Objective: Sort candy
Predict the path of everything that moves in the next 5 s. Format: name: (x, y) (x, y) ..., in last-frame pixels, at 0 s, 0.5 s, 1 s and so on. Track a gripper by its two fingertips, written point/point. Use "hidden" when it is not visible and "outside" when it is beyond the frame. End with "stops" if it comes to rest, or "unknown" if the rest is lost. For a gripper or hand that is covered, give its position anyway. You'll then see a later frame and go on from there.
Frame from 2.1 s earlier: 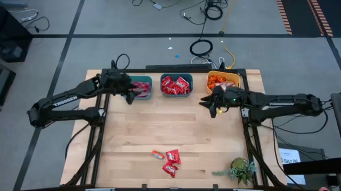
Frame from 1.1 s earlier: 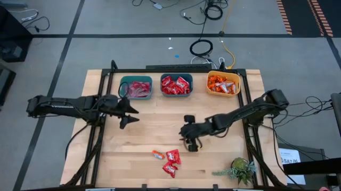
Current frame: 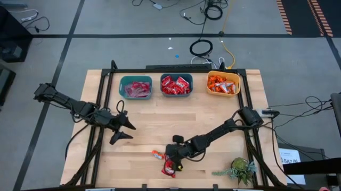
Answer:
red candy packet: (172, 158) (173, 137) (174, 114) (172, 85) (175, 76) (176, 79) hidden hidden (176, 80) stops
robot's right gripper: (170, 157)/(171, 154) (174, 144)/(174, 144) (173, 111)/(173, 110) (169, 88)/(169, 88) (177, 70)/(177, 70) (178, 70)/(181, 68) (177, 71)/(181, 68) (173, 78)/(177, 74) (167, 107)/(168, 100) (168, 127)/(167, 120) (170, 146)/(170, 138)

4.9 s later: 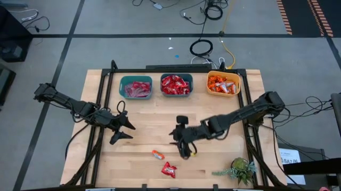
orange wrapped candy: (158, 155) (158, 155) (157, 155) (168, 141) (186, 118) (204, 95) (214, 82) (216, 79) stops
robot's right gripper: (170, 142)/(170, 134) (160, 157)/(161, 150) (156, 157)/(157, 150) (161, 149)/(161, 149) (179, 124)/(179, 124) (207, 89)/(207, 89) (220, 79)/(223, 79) (221, 78)/(227, 77) (218, 79)/(225, 78) (207, 90)/(212, 86) (197, 103)/(200, 98)

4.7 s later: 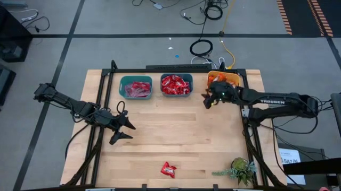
crumpled red candy packet: (168, 170) (168, 170) (168, 170) (168, 170) (167, 166) (162, 158) (157, 133) (159, 100) (167, 84) (171, 82) (174, 81)
robot's right gripper: (202, 94)/(206, 90) (195, 111)/(197, 106) (182, 133)/(183, 126) (169, 160)/(169, 153) (169, 173)/(169, 166) (166, 164)/(167, 164) (158, 136)/(158, 136) (158, 97)/(158, 97) (171, 80)/(171, 80) (176, 81)/(178, 79) (180, 79)/(183, 75)

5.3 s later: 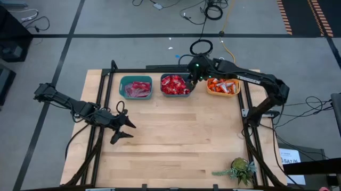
robot's left gripper: (136, 128)/(133, 137) (139, 121)/(138, 130) (140, 114)/(140, 123) (140, 111)/(141, 120) (135, 102)/(136, 112) (133, 101)/(133, 110) (133, 105)/(132, 113) (134, 108)/(133, 117) stops
robot's right gripper: (186, 78)/(189, 74) (186, 95)/(188, 90) (186, 111)/(187, 106) (190, 114)/(192, 109) (184, 114)/(185, 108) (184, 113)/(185, 108) (185, 115)/(186, 109) (186, 115)/(187, 110) (185, 115)/(186, 110) (196, 110)/(197, 105) (202, 106)/(203, 103)

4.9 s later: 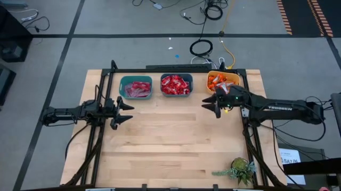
robot's left gripper: (135, 109)/(133, 117) (135, 109)/(133, 117) (135, 109)/(133, 117) (135, 109)/(133, 117) (135, 109)/(133, 117) (135, 109)/(133, 117) (135, 108)/(134, 116) (133, 102)/(134, 110) (131, 97)/(134, 105) stops
robot's right gripper: (201, 105)/(201, 101) (206, 109)/(207, 105) (212, 108)/(213, 103) (214, 107)/(215, 103) (217, 107)/(216, 102) (214, 109)/(214, 103) stops

